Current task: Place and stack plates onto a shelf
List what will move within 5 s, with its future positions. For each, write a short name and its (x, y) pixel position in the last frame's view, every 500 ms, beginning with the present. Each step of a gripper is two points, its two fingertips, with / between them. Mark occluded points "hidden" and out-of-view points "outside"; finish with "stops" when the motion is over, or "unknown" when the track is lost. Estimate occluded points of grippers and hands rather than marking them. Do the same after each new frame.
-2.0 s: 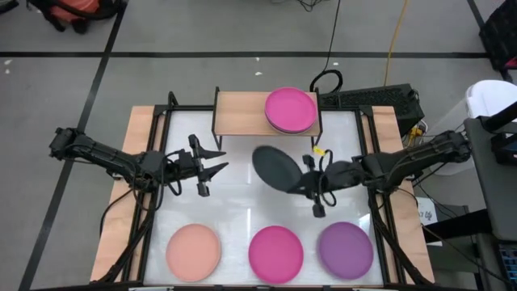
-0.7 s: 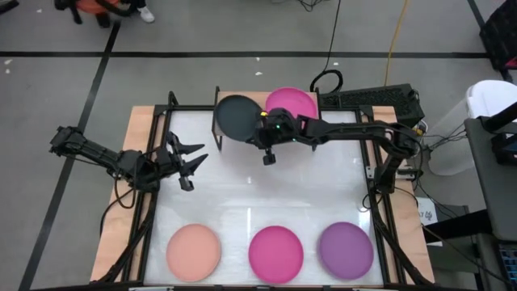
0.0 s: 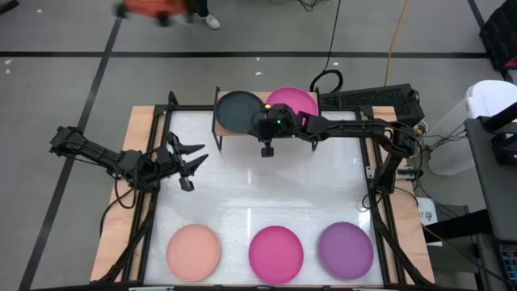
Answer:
pink plate: (275, 255) (275, 255) (275, 255) (275, 255) (275, 255) (275, 255) (269, 257) (258, 221) (247, 160) (239, 111) (239, 109)
robot's left gripper: (205, 146)/(208, 155) (206, 147)/(209, 156) (225, 160)/(227, 169) (258, 193)/(258, 202) (261, 227)/(260, 235) (259, 227)/(259, 235) (258, 230)/(258, 235) (260, 223)/(260, 223) (235, 139)/(235, 139) (216, 93)/(216, 93) (218, 90)/(219, 90)
robot's right gripper: (249, 132)/(249, 130) (249, 137)/(249, 129) (282, 177)/(281, 169) (304, 182)/(303, 174) (308, 181)/(307, 172) stops

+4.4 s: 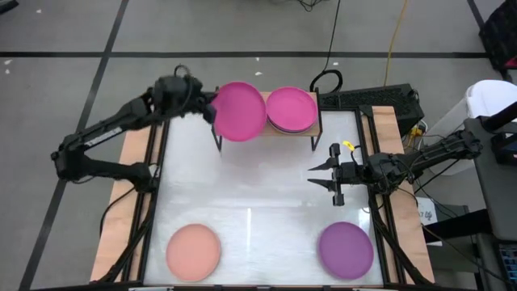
purple plate: (345, 251) (345, 251) (345, 251) (345, 251) (345, 251) (345, 251) (345, 251) (343, 251) (341, 252) (317, 235) (275, 184)
robot's left gripper: (216, 95)/(216, 95) (218, 90)/(219, 90) (217, 90)/(218, 90) (217, 89)/(220, 91) (209, 82)/(215, 87) (211, 114)/(214, 121) (226, 146)/(227, 155) (230, 151)/(232, 159) (230, 151)/(232, 159) (230, 151)/(232, 159) (217, 142)/(218, 151)
robot's right gripper: (308, 179)/(308, 171) (307, 180)/(307, 172) (307, 180)/(307, 172) (307, 180)/(307, 172) (308, 180)/(307, 172) (308, 193)/(306, 186) (326, 227)/(324, 220) (333, 232)/(331, 225) (333, 228)/(332, 224) (324, 222)/(324, 222) (285, 158)/(285, 158)

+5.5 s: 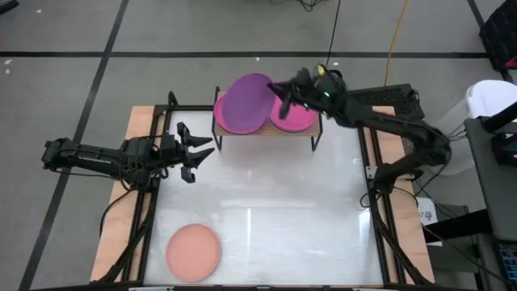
purple plate: (248, 102) (240, 106) (239, 111) (241, 121) stops
peach plate: (193, 252) (193, 252) (193, 252) (193, 252) (193, 252) (193, 252) (193, 252) (194, 253) (204, 249) (221, 238) (243, 184)
robot's left gripper: (213, 139)/(214, 148) (213, 139)/(215, 149) (213, 139)/(215, 149) (216, 144)/(217, 153) (225, 167)/(226, 176) (214, 219)/(212, 228) (210, 224)/(207, 232) (206, 225)/(204, 231) (208, 226)/(208, 226) (224, 209)/(224, 209) (238, 156)/(238, 156)
robot's right gripper: (270, 84)/(270, 84) (256, 89)/(256, 89) (255, 91)/(256, 89) (265, 97)/(266, 88) (296, 156)/(293, 145) (301, 176)/(300, 165) stops

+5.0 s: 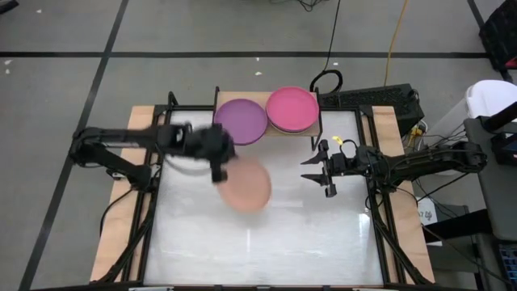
peach plate: (243, 184) (244, 112) (243, 115) (238, 112) (240, 119) stops
robot's left gripper: (238, 156)/(238, 156) (228, 95)/(228, 95) (227, 97)/(227, 98) (220, 98)/(220, 99) (220, 99)/(222, 101) (218, 87)/(220, 90) (208, 97)/(209, 101) (206, 128)/(207, 133) (202, 143)/(203, 148) (203, 148)/(203, 153) (205, 156)/(205, 157)
robot's right gripper: (301, 174)/(299, 164) (301, 174)/(299, 164) (301, 174)/(299, 164) (301, 174)/(299, 164) (301, 174)/(299, 164) (301, 175)/(299, 164) (312, 173)/(311, 162) (319, 168)/(318, 158) (326, 167)/(326, 160) (327, 167)/(327, 166) (324, 168)/(324, 168)

